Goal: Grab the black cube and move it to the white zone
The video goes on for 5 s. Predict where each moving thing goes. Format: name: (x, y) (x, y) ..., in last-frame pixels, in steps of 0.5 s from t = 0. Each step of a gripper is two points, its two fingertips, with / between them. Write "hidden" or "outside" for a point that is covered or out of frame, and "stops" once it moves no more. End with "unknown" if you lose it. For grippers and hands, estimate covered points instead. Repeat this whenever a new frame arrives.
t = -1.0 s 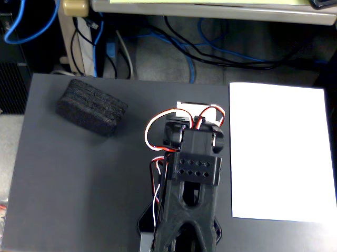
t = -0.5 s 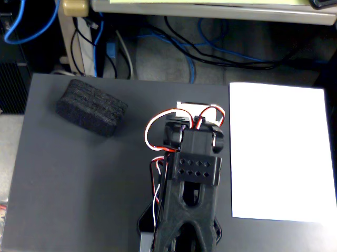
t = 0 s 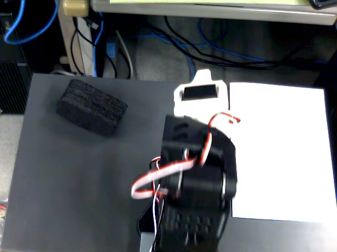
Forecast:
black foam block: (92, 108) (92, 108) (92, 108) (92, 108) (92, 108) (92, 108) (92, 108) (92, 108) (92, 108) (88, 109) (84, 111)
white robot gripper: (203, 75)/(204, 70) (212, 35)/(213, 29) (162, 46)/(163, 39) (112, 57)/(112, 49) (96, 82)/(95, 75) (93, 70)/(95, 62) (115, 116)/(122, 89) (98, 122)/(123, 52) (99, 126)/(113, 85) (95, 124)/(106, 94) (91, 120)/(100, 98)

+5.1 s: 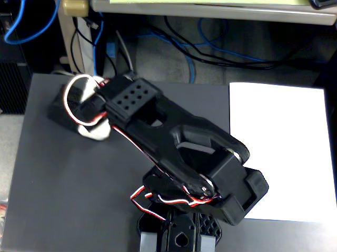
black foam block: (83, 111) (216, 27) (312, 108) (296, 125) (301, 135) (305, 147) (309, 151) stops
white robot gripper: (90, 120)/(98, 99) (217, 38)/(229, 30) (308, 111)/(319, 99) (295, 130)/(308, 117) (299, 140)/(312, 126) (307, 105)/(331, 77) (286, 89)/(302, 65) (239, 102)/(248, 86) (192, 114)/(193, 108) (182, 132)/(183, 126) (182, 132)/(183, 126)

